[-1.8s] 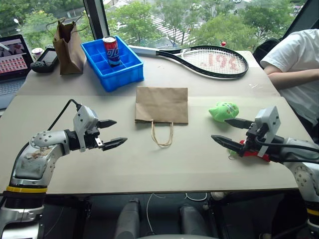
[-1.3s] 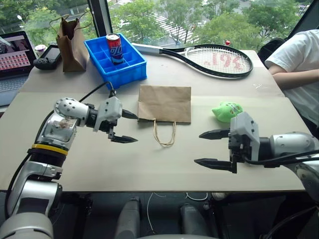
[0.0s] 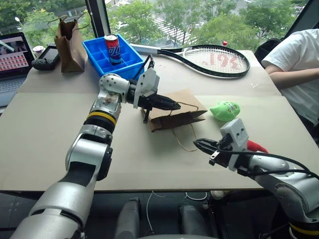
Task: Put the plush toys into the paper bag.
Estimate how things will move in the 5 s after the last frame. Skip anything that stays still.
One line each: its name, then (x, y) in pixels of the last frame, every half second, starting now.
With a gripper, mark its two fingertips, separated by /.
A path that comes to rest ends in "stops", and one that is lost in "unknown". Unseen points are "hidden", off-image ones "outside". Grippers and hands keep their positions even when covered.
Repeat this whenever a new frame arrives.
brown paper bag: (174, 110) (177, 116) (178, 110) (175, 105) (176, 104) (182, 107) (187, 111) (188, 107) (193, 123) (191, 118) (194, 120)
green plush toy: (225, 112) (225, 112) (225, 112) (225, 112) hidden hidden (226, 110) (233, 112) (246, 111) (242, 133) (254, 135)
left gripper: (180, 106)/(181, 108) (188, 94)/(189, 96) (194, 62)/(196, 64) (187, 45)/(189, 47) (188, 64)/(190, 66) (190, 77)/(192, 78) (181, 75)/(183, 77) (194, 70)/(196, 72) (210, 96)/(212, 97) (210, 92)/(212, 94) (212, 92)/(214, 94)
right gripper: (195, 140)/(193, 142) (184, 130)/(182, 132) (181, 126)/(178, 129) (183, 128)/(180, 131) (192, 113)/(187, 117) (209, 102)/(204, 107) (224, 101)/(219, 107) (234, 108)/(230, 111) (249, 107)/(247, 110) (245, 129)/(243, 131) (244, 129)/(242, 131)

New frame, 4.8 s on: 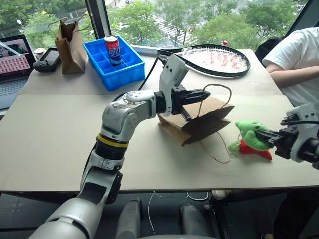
brown paper bag: (195, 119) (193, 121) (192, 123) (188, 122) (187, 122) (186, 121) (186, 120) (185, 116) (183, 116) (180, 116) (178, 115)
green plush toy: (254, 135) hidden hidden hidden hidden (188, 125) (189, 123) hidden hidden hidden (183, 117)
red chili pepper plush toy: (250, 149) hidden hidden (250, 149) (249, 149) (249, 142) (241, 120) (200, 123) (195, 117) (191, 112) (187, 107)
left gripper: (209, 93)/(210, 94) (218, 92)/(220, 93) (227, 91)/(229, 92) (209, 98)/(211, 100) (203, 100)/(205, 102) (200, 90)/(202, 91) (206, 88)/(208, 89) (215, 85)/(217, 87) (209, 82)/(211, 83) (203, 78)/(205, 80) (199, 75)/(201, 77)
right gripper: (256, 131)/(254, 133) (225, 125)/(223, 128) (193, 120)/(191, 122) (206, 125)/(198, 131) (241, 136)/(232, 140) (257, 143)/(254, 145) (251, 119)/(249, 121) (205, 121)/(203, 123) (209, 115)/(202, 118) (214, 108)/(201, 113) (217, 109)/(201, 116)

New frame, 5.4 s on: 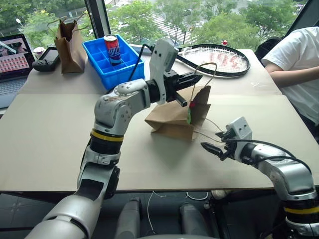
brown paper bag: (180, 113) (181, 114) (181, 103) (178, 112) (179, 117) (179, 117) (178, 116) (179, 112) (180, 113) (188, 118) (187, 135)
green plush toy: (185, 115) (186, 116) (187, 103) (183, 111) (183, 116) (183, 116) hidden hidden hidden hidden hidden
red chili pepper plush toy: (189, 106) (190, 107) (176, 97) (176, 106) (173, 112) (173, 112) (172, 111) hidden hidden hidden hidden
left gripper: (201, 74)/(203, 76) (198, 74)/(200, 76) (179, 59)/(181, 60) (171, 60)/(173, 62) (153, 66)/(166, 79) (141, 110)/(147, 130) (157, 109)/(167, 129) (165, 108)/(174, 121) (167, 112)/(169, 113) (165, 108)/(166, 110) (165, 121)/(167, 123)
right gripper: (215, 133)/(200, 143) (210, 138)/(207, 140) (215, 90)/(213, 92) (207, 92)/(204, 94) (212, 81)/(200, 99) (211, 132)/(206, 142) (186, 119)/(183, 121) (175, 120)/(173, 121) (178, 121)/(175, 122) (238, 136)/(236, 138) (254, 139)/(251, 140)

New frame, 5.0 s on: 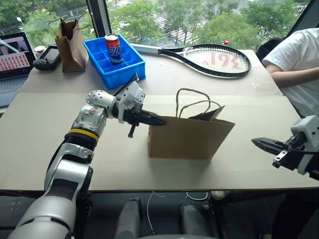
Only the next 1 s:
left gripper: (165, 121)/(167, 123) (156, 112)/(159, 131) (117, 119)/(128, 133)

